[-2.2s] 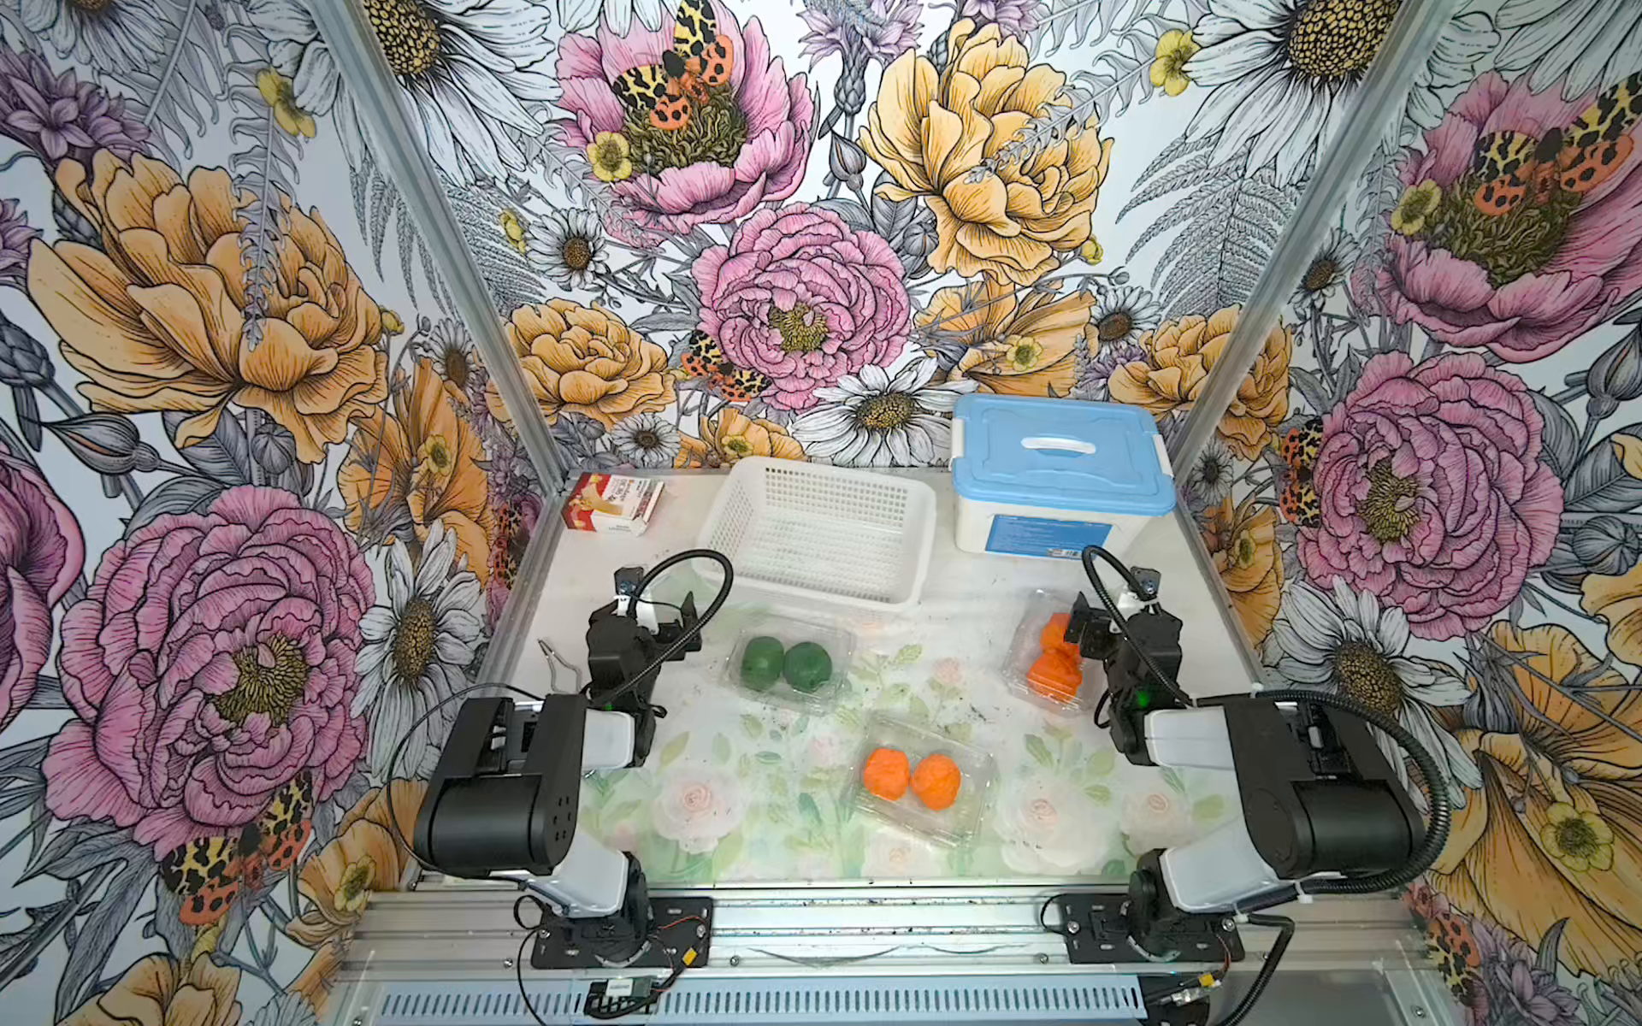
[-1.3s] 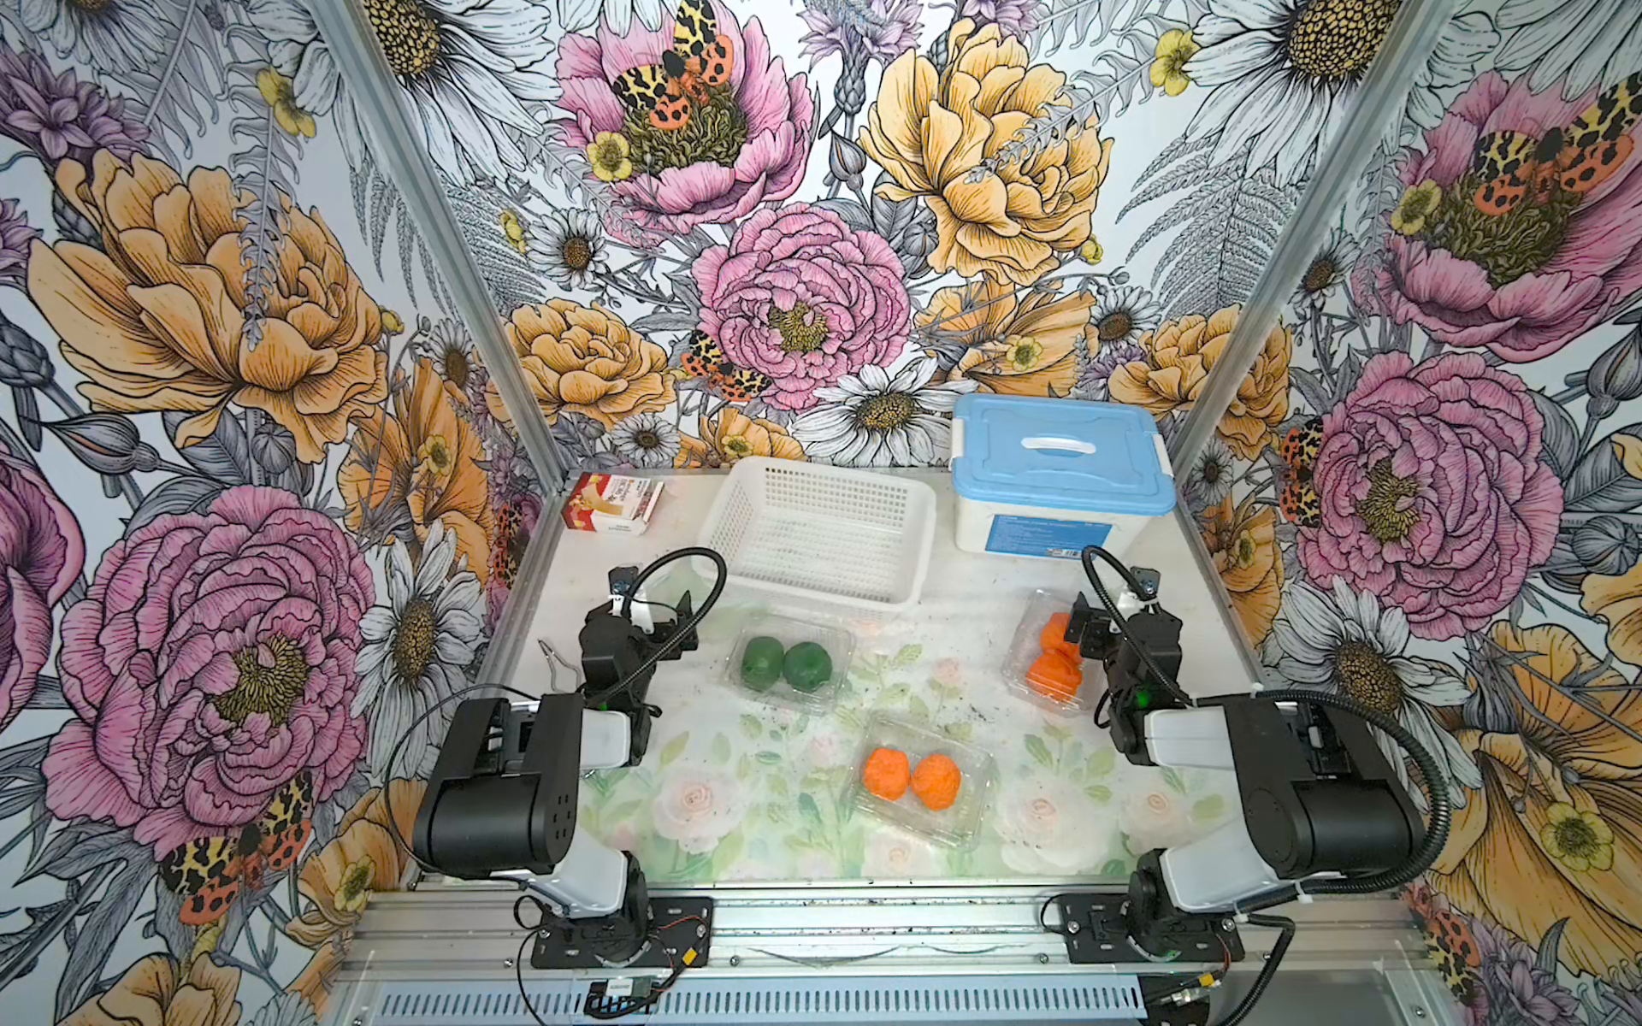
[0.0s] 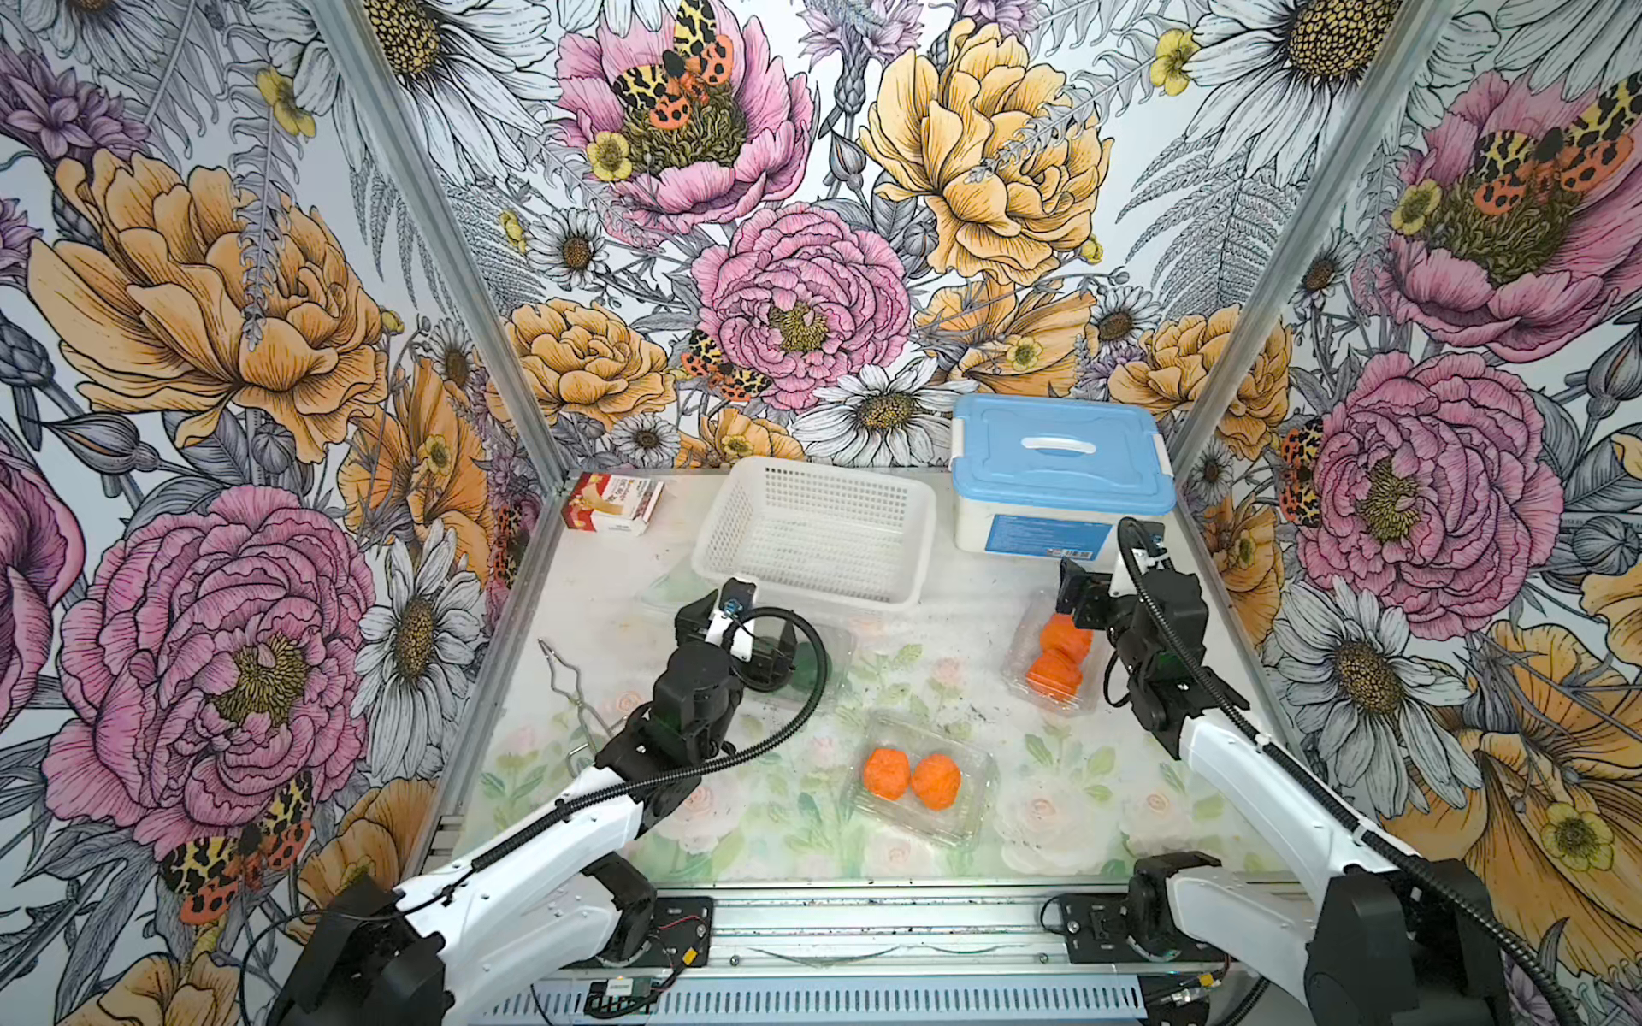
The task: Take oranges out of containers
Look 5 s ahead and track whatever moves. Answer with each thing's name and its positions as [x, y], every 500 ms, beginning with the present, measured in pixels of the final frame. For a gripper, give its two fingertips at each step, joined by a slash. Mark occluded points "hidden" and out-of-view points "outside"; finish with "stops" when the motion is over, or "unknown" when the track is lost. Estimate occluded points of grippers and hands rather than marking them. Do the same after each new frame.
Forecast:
clear clamshell with two oranges: [913, 780] [913, 780] [913, 780] [913, 778] [913, 772] [913, 772] [927, 757] [950, 735] [958, 729] stops
robot's left gripper: [720, 594]/[791, 615] [800, 674]/[859, 727] [833, 735]/[883, 802] [834, 752]/[883, 816] [790, 702]/[853, 741] [791, 695]/[853, 738] [816, 736]/[867, 790] [831, 705]/[885, 750] [845, 663]/[901, 700] [842, 654]/[905, 681] [873, 693]/[931, 716]
robot's right gripper: [1063, 562]/[1124, 567] [1009, 627]/[1053, 627] [994, 641]/[1030, 640] [993, 645]/[1030, 643] [992, 645]/[1030, 643] [995, 641]/[1036, 638] [997, 655]/[1038, 651] [997, 659]/[1038, 655] [996, 661]/[1034, 661] [984, 674]/[1007, 674] [965, 702]/[986, 701]

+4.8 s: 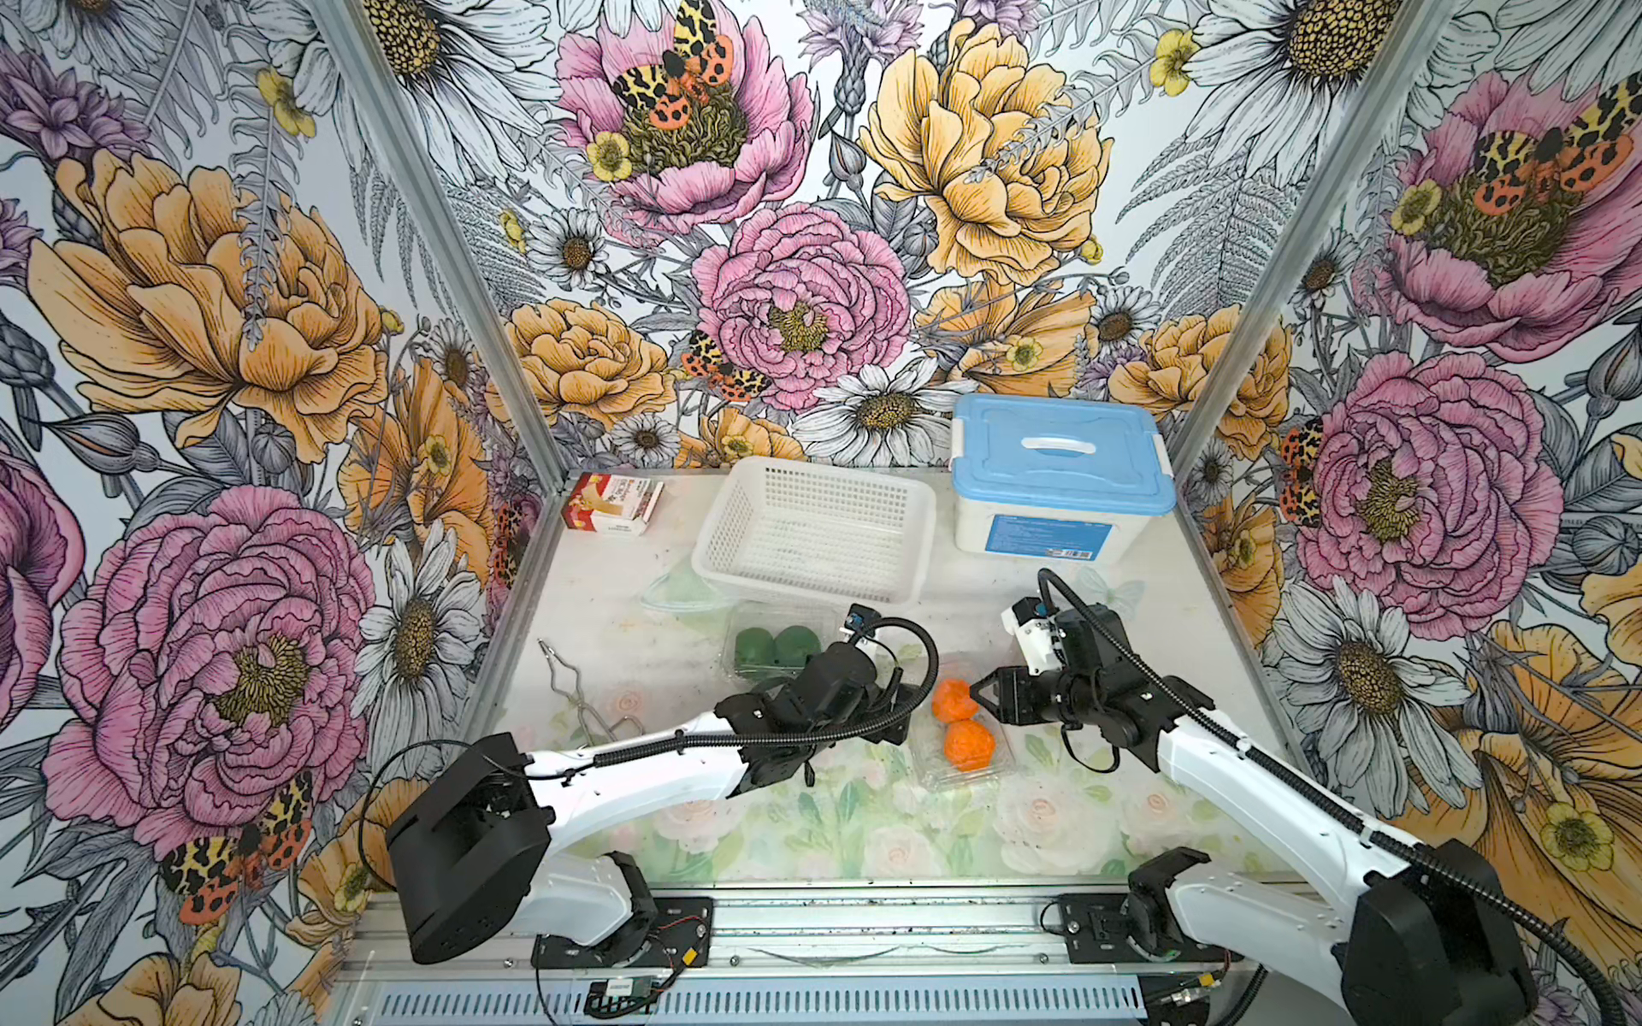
robot's left gripper: [854, 668]/[917, 693] [888, 701]/[945, 720] [885, 704]/[936, 718] [901, 698]/[938, 709] [906, 676]/[940, 686] [882, 667]/[931, 682] [833, 693]/[885, 707] [823, 709]/[874, 721] [785, 705]/[840, 709] [733, 694]/[792, 687] [727, 688]/[790, 681]

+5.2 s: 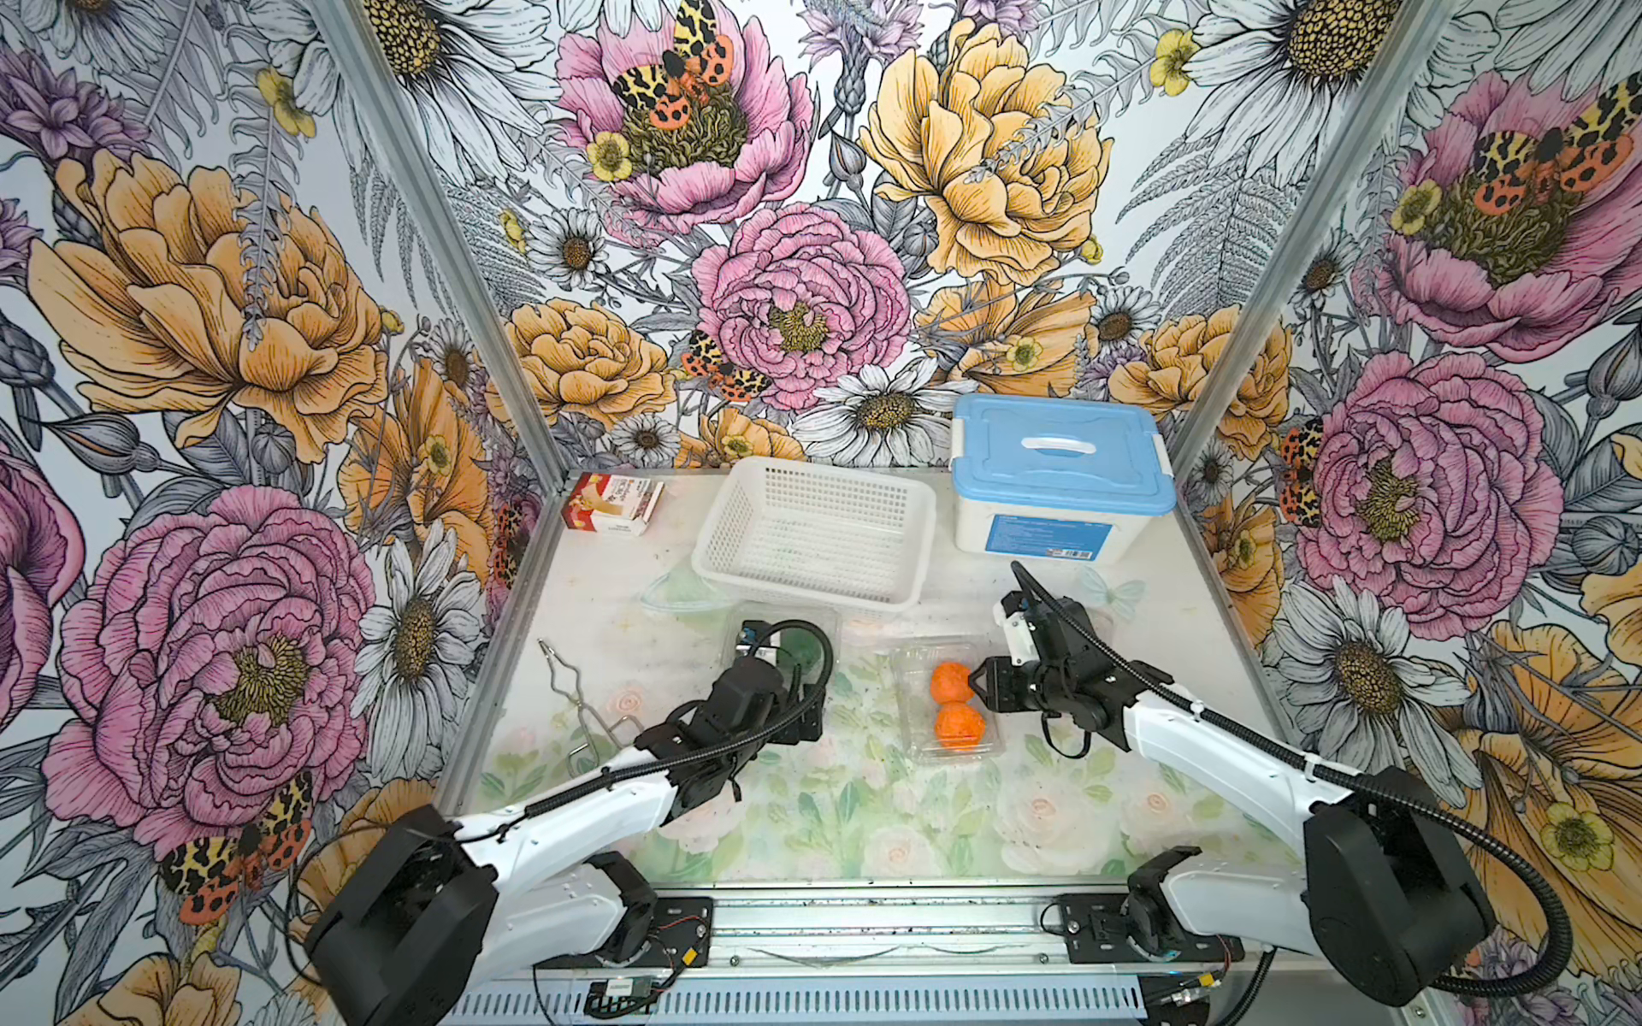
robot's left gripper: [759, 686]/[822, 690] [804, 653]/[867, 667] [757, 653]/[821, 658] [764, 660]/[830, 668] [820, 692]/[874, 702] [852, 693]/[900, 702] [854, 681]/[900, 683] [858, 682]/[903, 683] stops

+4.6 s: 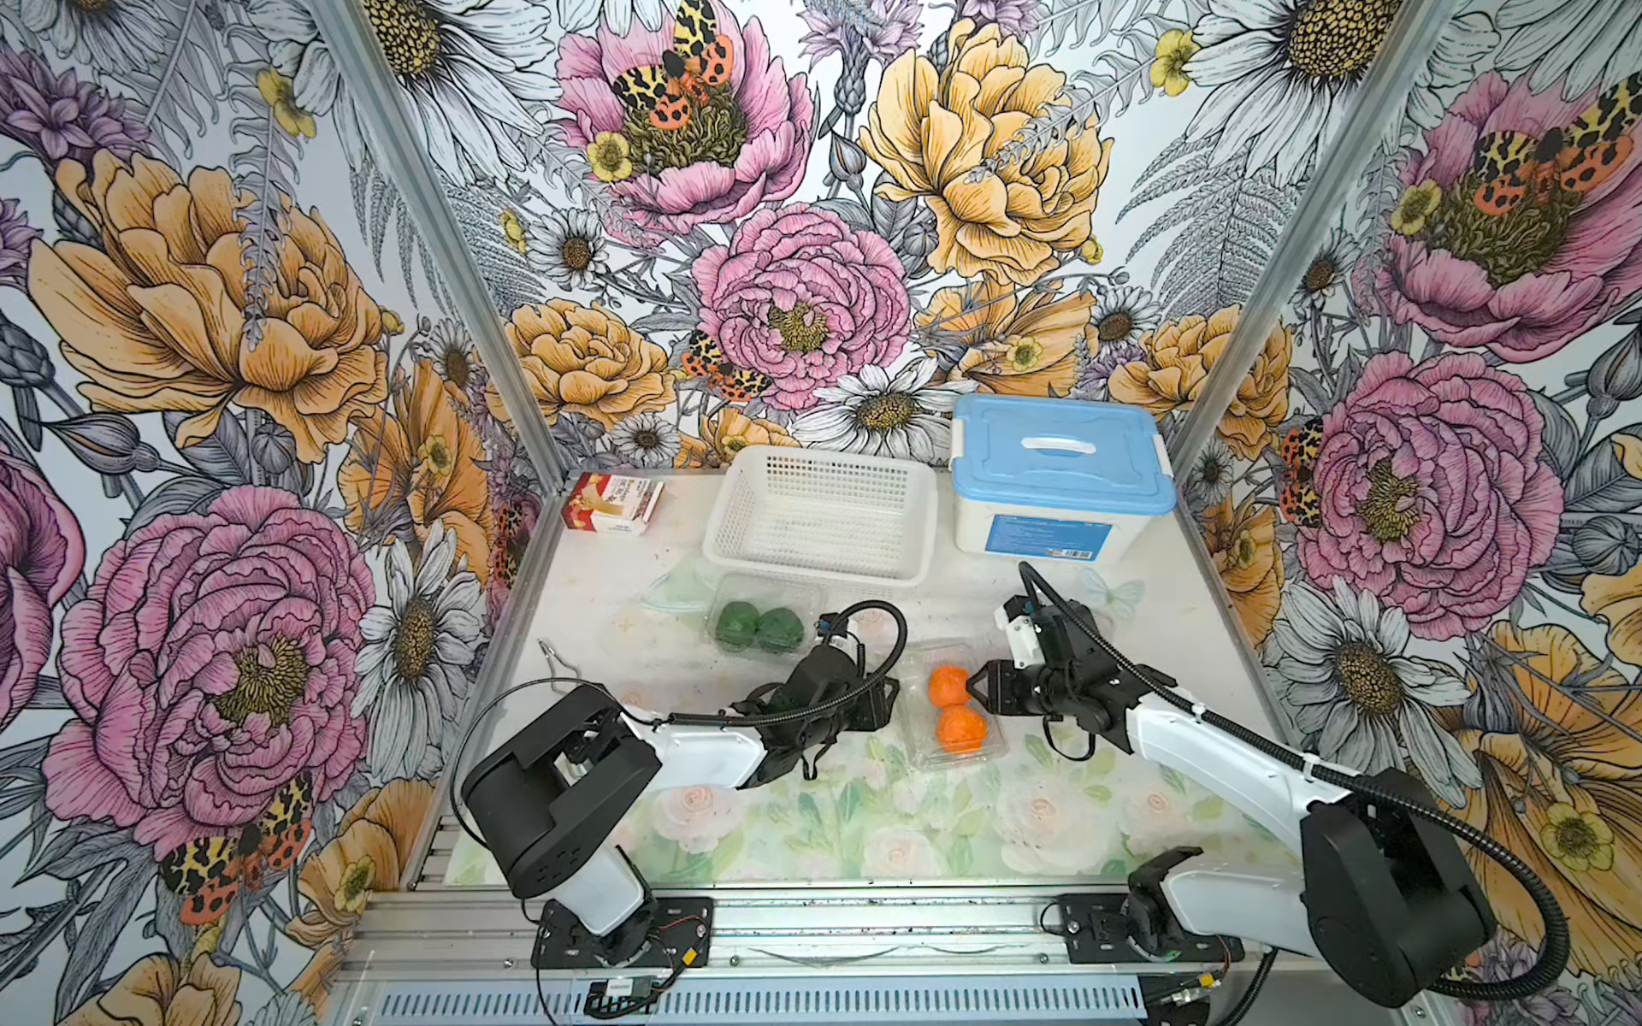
robot's left gripper: [866, 687]/[898, 686] [867, 690]/[893, 689] [869, 692]/[890, 691] [872, 697]/[892, 696] [875, 694]/[898, 693] [881, 691]/[904, 689] stops

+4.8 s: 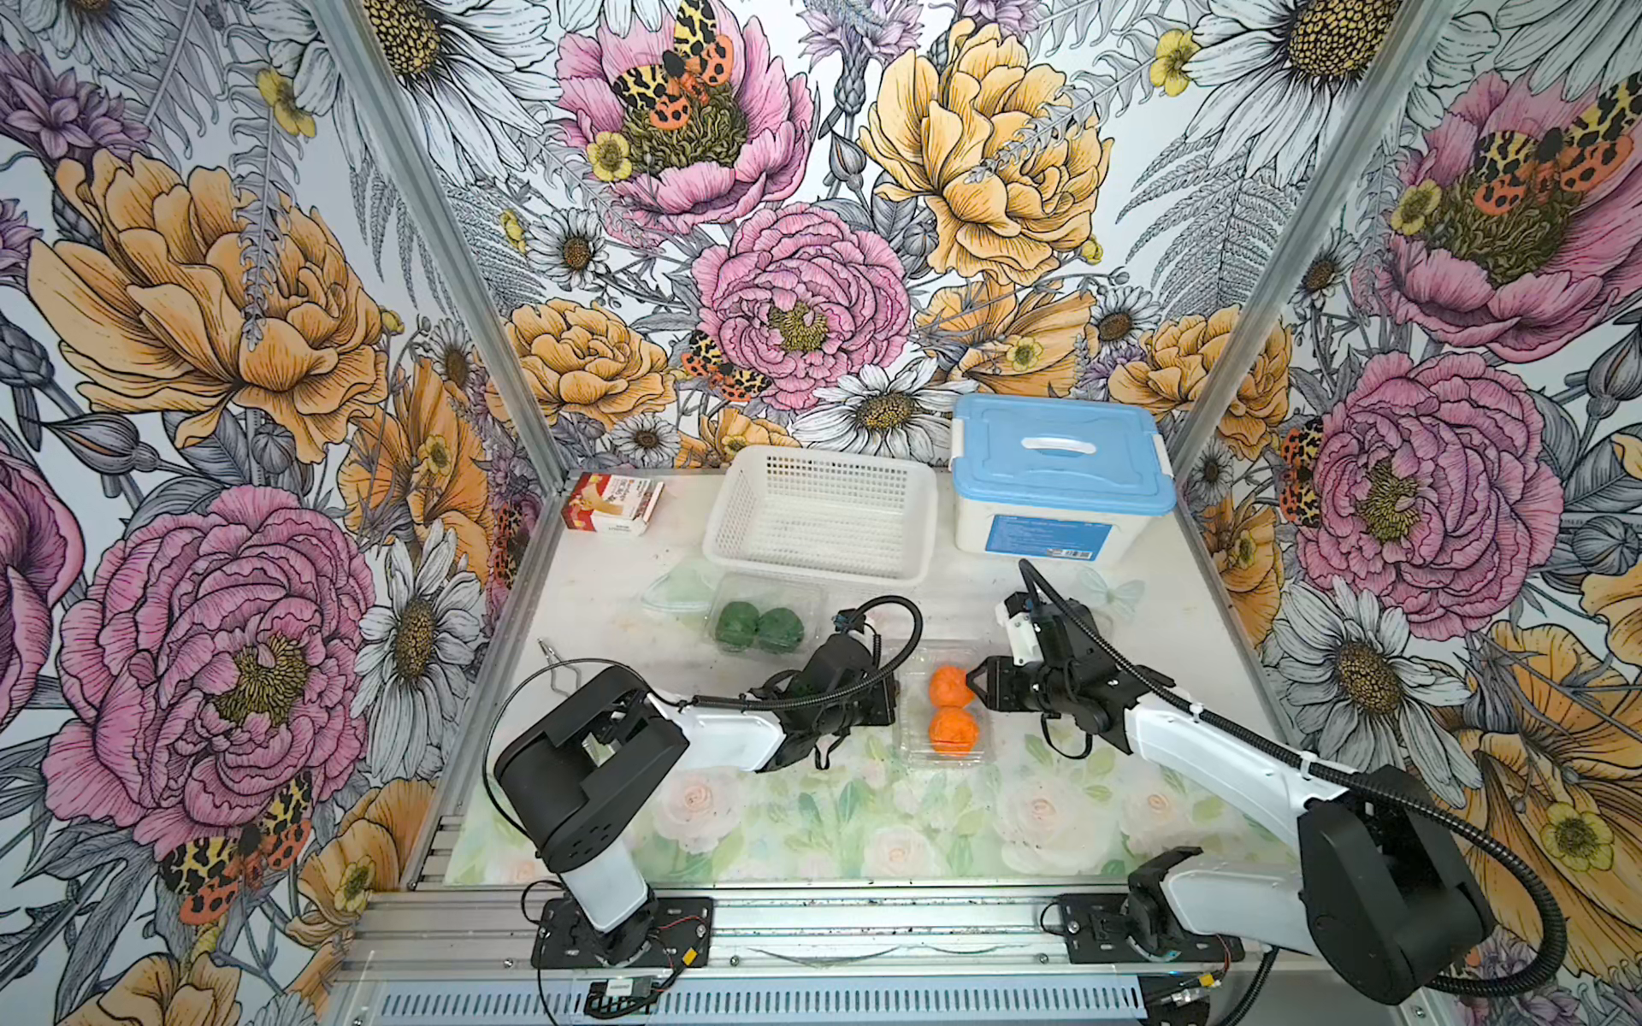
robot's right gripper: [968, 680]/[988, 681] [967, 678]/[988, 679] [956, 677]/[974, 675] [939, 678]/[956, 674] [926, 682]/[944, 678] [910, 677]/[930, 671] [899, 680]/[920, 673] [889, 679]/[912, 669] [880, 678]/[901, 667] [887, 680]/[888, 679] [888, 680]/[890, 679]

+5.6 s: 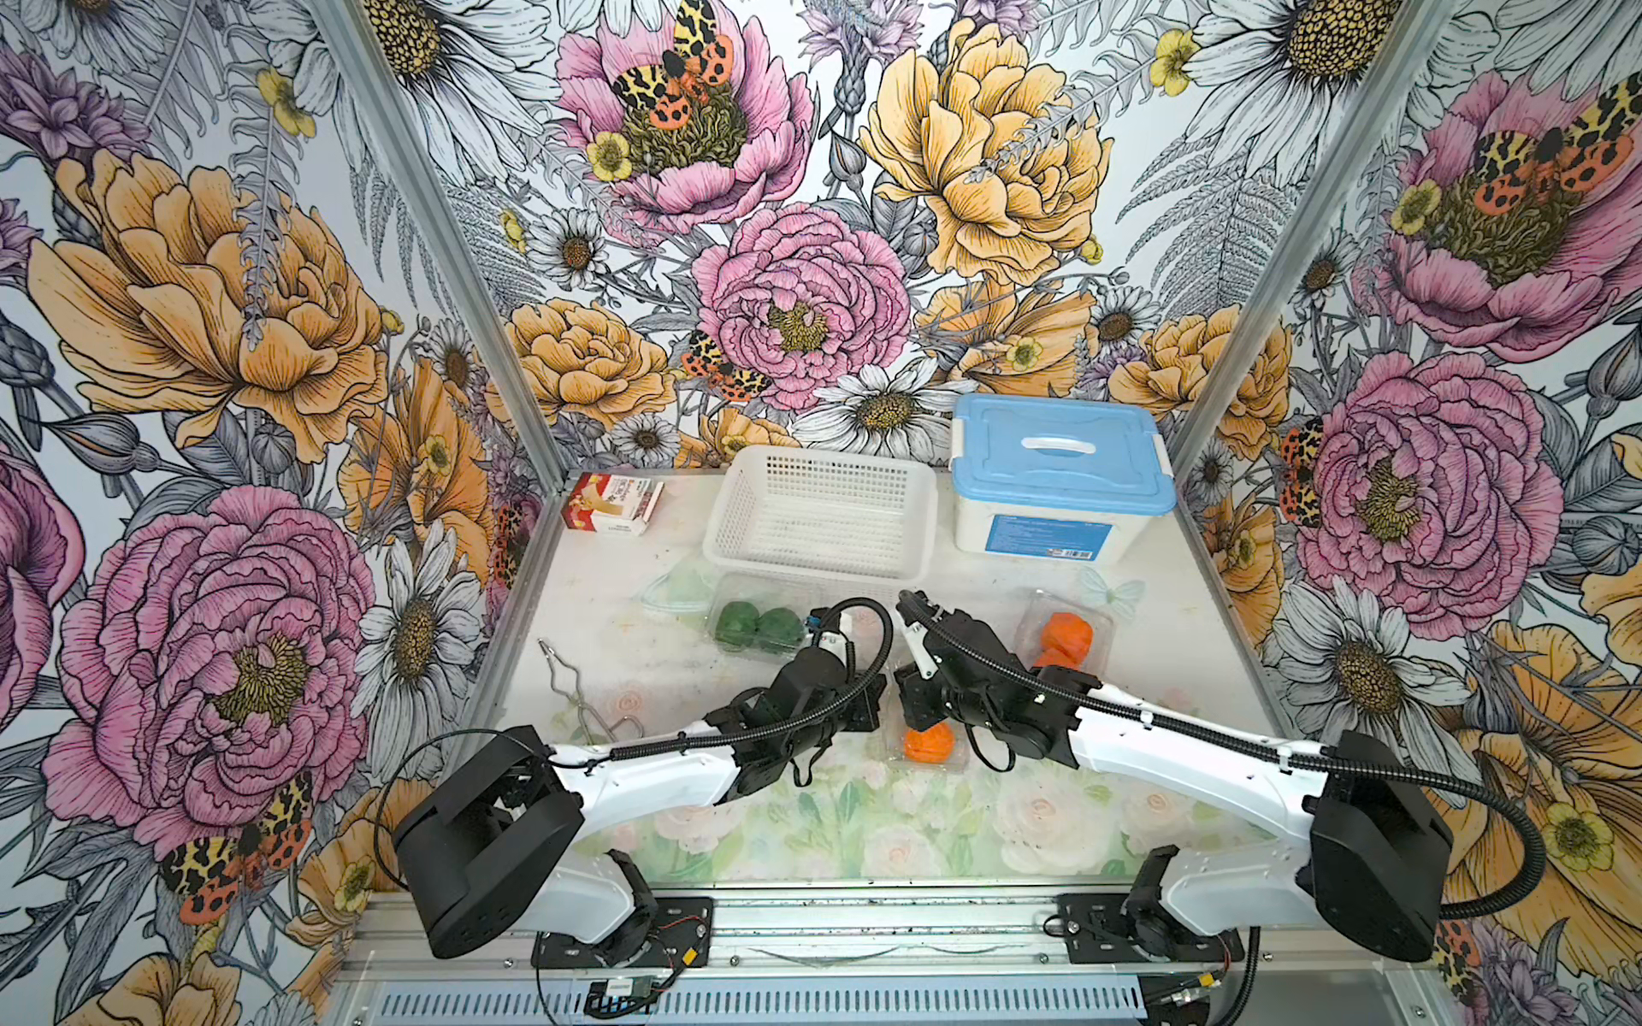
robot's right gripper: [899, 675]/[900, 674] [902, 674]/[903, 673] [916, 675]/[925, 671] [883, 695]/[908, 682] [881, 691]/[908, 679] [879, 692]/[907, 679] [871, 697]/[900, 684] [865, 696]/[892, 684] [867, 690]/[881, 683] [877, 678]/[879, 678] [892, 670]/[893, 669]

